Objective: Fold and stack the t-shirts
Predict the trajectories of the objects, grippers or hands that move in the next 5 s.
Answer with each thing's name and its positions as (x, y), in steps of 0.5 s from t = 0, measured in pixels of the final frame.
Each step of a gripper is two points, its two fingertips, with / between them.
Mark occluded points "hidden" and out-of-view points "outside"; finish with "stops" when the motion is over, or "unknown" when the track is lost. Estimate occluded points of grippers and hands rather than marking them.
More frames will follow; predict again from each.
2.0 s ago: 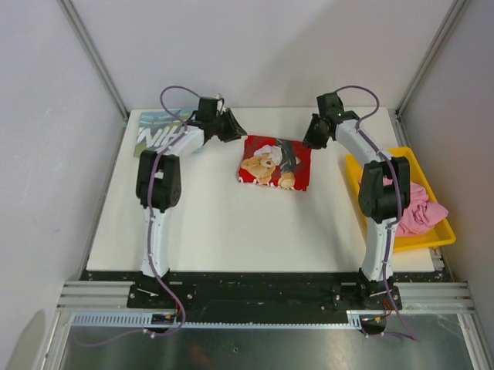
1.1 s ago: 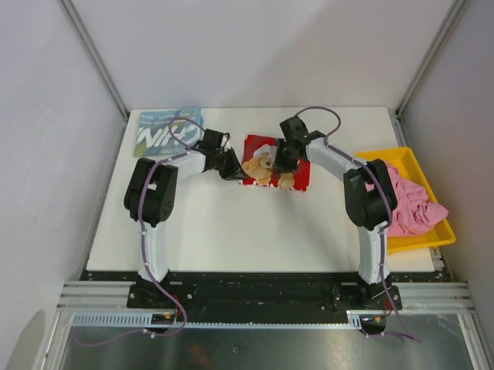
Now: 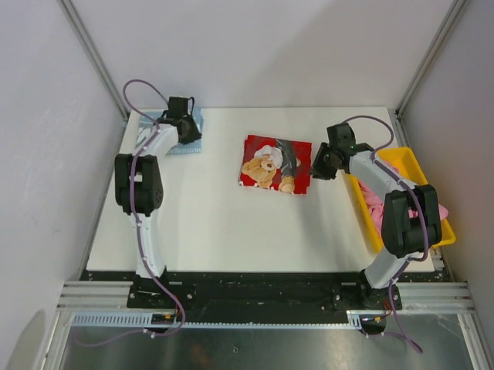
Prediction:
red teddy bear t-shirt: (276, 164) (276, 164) (276, 164) (276, 164) (276, 164) (276, 164) (276, 164) (278, 166) (292, 176) stops
blue t-shirt with white lettering: (168, 133) (168, 133) (169, 133) (169, 133) (170, 134) (179, 140) (189, 147) (202, 156) (214, 162) stops
robot's left gripper: (195, 140)/(199, 138) (195, 148)/(200, 146) (198, 150)/(202, 149) (200, 150)/(200, 150) (201, 151)/(201, 151) (206, 156)/(206, 156) (220, 169)/(220, 169) (234, 174)/(234, 174) (249, 180)/(249, 180) (250, 179)/(259, 176) (251, 185)/(259, 183)
robot's right gripper: (308, 174)/(313, 176) (309, 178)/(314, 181) (309, 182)/(314, 184) (309, 188)/(315, 192) (301, 189)/(306, 192) (302, 189)/(307, 192) (304, 190)/(310, 192) (305, 192)/(305, 192) (322, 205)/(322, 205) (323, 188)/(332, 192) (327, 163)/(336, 169)

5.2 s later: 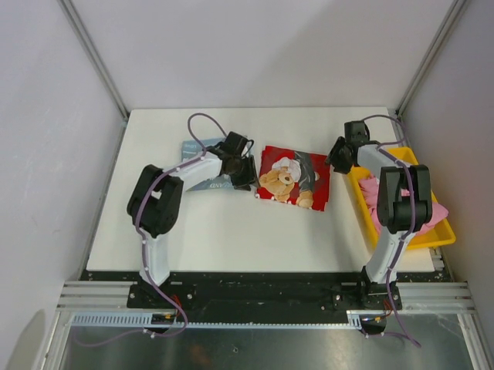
red teddy bear t-shirt: (293, 178) (293, 178) (285, 185) (280, 190) (279, 191) (278, 191) (278, 191) (284, 188) (290, 184) (281, 167) (253, 155)
robot's left gripper: (252, 189)/(260, 187) (256, 195)/(263, 194) (252, 200)/(252, 200) (244, 208)/(244, 208) (241, 207)/(241, 207) (241, 208)/(241, 208) (242, 208)/(242, 208) (252, 201)/(252, 201) (255, 191)/(255, 191) (249, 175)/(249, 175) (217, 162)/(217, 162)
robot's right gripper: (326, 164)/(334, 169) (326, 163)/(334, 168) (325, 165)/(333, 170) (314, 172)/(324, 178) (308, 171)/(318, 177) (306, 173)/(314, 176) (307, 179)/(307, 179) (314, 165)/(314, 165) (316, 161)/(316, 161) (311, 144)/(311, 144) (281, 128)/(281, 128)

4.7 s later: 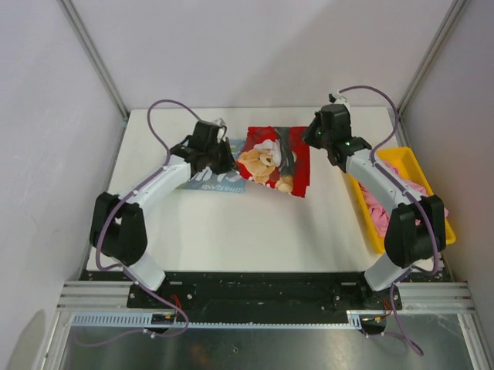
red teddy bear t-shirt: (276, 160) (240, 153) (223, 153) (214, 152) (213, 156) (213, 161) (213, 161) (213, 161) (211, 160) (193, 150) (165, 137)
blue t-shirt with white lettering: (211, 165) (211, 165) (211, 165) (211, 165) (211, 165) (211, 165) (211, 165) (211, 165) (210, 164) (193, 153) (165, 141)
robot's left gripper: (238, 169)/(238, 169) (206, 162)/(206, 162) (187, 166)/(187, 166) (177, 166)/(177, 166) (176, 170)/(176, 170) (169, 189)/(179, 180) (192, 156)/(205, 151) (248, 187)/(260, 186) (249, 182)/(260, 181) (225, 167)/(235, 166) (196, 149)/(206, 147)
robot's right gripper: (303, 135)/(303, 135) (268, 128)/(268, 128) (246, 130)/(246, 130) (240, 128)/(240, 128) (240, 131)/(240, 131) (241, 132)/(253, 135) (269, 134)/(281, 139) (296, 154)/(308, 160) (299, 157)/(311, 163) (299, 159)/(310, 164) (297, 161)/(308, 166)

